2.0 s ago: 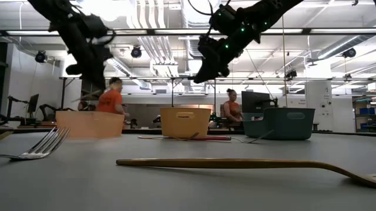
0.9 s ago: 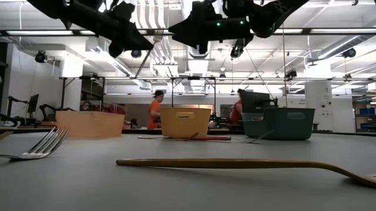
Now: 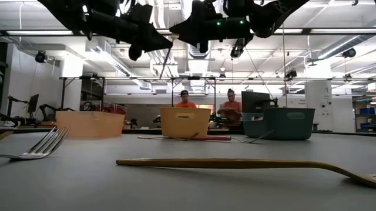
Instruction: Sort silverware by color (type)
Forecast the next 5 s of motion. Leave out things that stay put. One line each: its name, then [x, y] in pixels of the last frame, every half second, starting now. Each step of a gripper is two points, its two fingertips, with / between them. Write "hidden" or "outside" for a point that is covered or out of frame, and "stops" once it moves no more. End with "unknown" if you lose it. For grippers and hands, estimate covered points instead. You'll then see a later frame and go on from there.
slim metal fork: [169, 52] [170, 51] [170, 53] [173, 59] [173, 60] [173, 61] [174, 62] [175, 63] [167, 65] [149, 62] [115, 79]
robot's left gripper: [171, 45]/[171, 45] [172, 45]/[172, 45] [169, 47]/[171, 45] [162, 60]/[165, 59] [174, 59]/[177, 56] [176, 60]/[179, 57] [175, 61]/[177, 59] [175, 60]/[176, 60] [170, 62]/[170, 62] [149, 61]/[149, 61] [120, 70]/[120, 70]
robot's right gripper: [169, 30]/[171, 35] [171, 32]/[171, 32] [171, 35]/[171, 35] [175, 42]/[175, 42] [174, 41]/[174, 41] [175, 41]/[175, 41] [177, 43]/[177, 43] [177, 43]/[177, 44] [175, 42]/[180, 45] [177, 45]/[183, 47] [198, 63]/[202, 64]

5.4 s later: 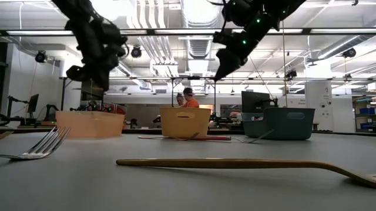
slim metal fork: [89, 93] [88, 98] [82, 103] [83, 106] [90, 110] [92, 113] hidden hidden hidden hidden hidden
robot's left gripper: [106, 90]/[106, 90] [97, 101]/[97, 101] [90, 106]/[90, 106] [91, 111]/[91, 111] [101, 114]/[101, 114] [100, 119]/[100, 119] [98, 121]/[99, 120] [97, 115]/[99, 114] [116, 96]/[117, 96] [144, 64]/[144, 64] [158, 55]/[159, 55]
robot's right gripper: [215, 81]/[217, 80] [221, 87]/[223, 86] [224, 90]/[225, 88] [224, 90]/[225, 88] [224, 90]/[225, 88] [224, 90]/[225, 89] [224, 90]/[225, 89] [224, 90]/[225, 89] [223, 90]/[225, 89] [213, 82]/[215, 83] [204, 71]/[207, 73]

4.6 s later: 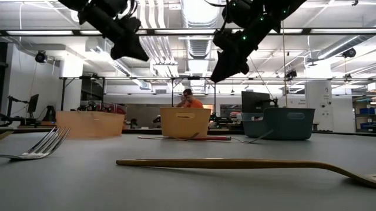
red-handled fork: [226, 138] [226, 138] [226, 138] [226, 138] [226, 138] [226, 138] [226, 138] [226, 138] [226, 138] [225, 138] [211, 139]
robot's left gripper: [147, 60]/[147, 59] [161, 54]/[162, 53] [168, 47]/[168, 46] [169, 43]/[170, 42] stops
robot's right gripper: [211, 80]/[213, 82] [203, 69]/[206, 71] [207, 68]/[210, 72] [213, 75]/[218, 78] [217, 111]/[222, 112] [216, 115]/[222, 115] [211, 113]/[216, 113] [212, 131]/[217, 129] [210, 135]/[215, 134] [211, 133]/[216, 131] [211, 141]/[214, 141]

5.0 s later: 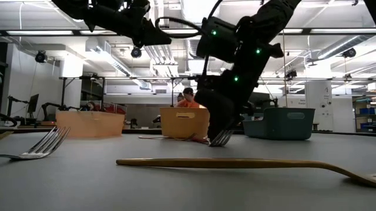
red-handled fork: [211, 139] [211, 139] [213, 139] [215, 139] [219, 139] [232, 131] [256, 102] [259, 82] [247, 72] [245, 68] [240, 65]
robot's left gripper: [170, 42]/[170, 41] [170, 42]/[170, 41] [170, 42]/[170, 42] [170, 42]/[170, 42] [170, 42]/[170, 42] [170, 43]/[170, 42] [159, 54]/[158, 54] [163, 61]/[162, 59] [195, 61]/[194, 59] [212, 76]/[210, 66] [218, 76]/[217, 65]
robot's right gripper: [211, 141]/[214, 141] [209, 124]/[212, 125] [198, 130]/[207, 132] [203, 146]/[213, 146] [212, 152]/[218, 151] [222, 141]/[223, 141] [249, 103]/[249, 103] [264, 86]/[263, 86] [247, 74]/[245, 73] [243, 72]/[242, 71] [238, 69]/[236, 68]

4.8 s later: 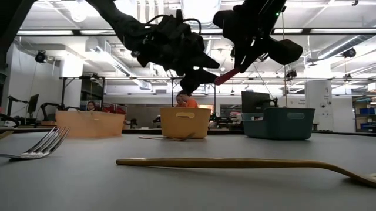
red-handled fork: [243, 67] [234, 62] [229, 59] [229, 56] [225, 45] [217, 30] [199, 14] [184, 4] [180, 3] [183, 10] [183, 10]
robot's left gripper: [218, 77]/[216, 66] [219, 77]/[218, 65] [219, 72]/[219, 71] [221, 72]/[221, 71] [216, 63]/[216, 63] [209, 50]/[209, 50] [196, 30]/[196, 30] [184, 24]/[184, 23] [185, 24]/[185, 24] [185, 32]/[185, 32] [185, 31]/[185, 31]
robot's right gripper: [241, 71]/[239, 70] [232, 64]/[230, 63] [228, 63]/[226, 61] [231, 59]/[222, 50] [235, 39]/[230, 29] [241, 17]/[246, 13] [259, 22]/[267, 21] [232, 14]/[239, 18] outside outside outside/[188, 1]

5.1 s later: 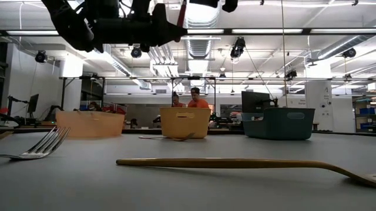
red-handled fork: [183, 10] [183, 8] [181, 9] [188, 12] [214, 36] [244, 71] [283, 88] [285, 99] [283, 107] [280, 112] [276, 118]
robot's left gripper: [185, 31]/[185, 31] [185, 30]/[185, 30] [185, 30]/[186, 29] [184, 31]/[187, 28] [182, 33]/[187, 29] [180, 48]/[185, 45] [178, 49]/[184, 47] stops
robot's right gripper: outside/[189, 3] [180, 3]/[186, 5] [179, 3]/[181, 4] [184, 7]/[185, 7] [210, 36]/[211, 37] [239, 73]/[240, 73] [275, 93]/[275, 93] [276, 106]/[277, 106] [276, 113]/[277, 114] [271, 116]/[272, 116] [274, 123]/[275, 123]

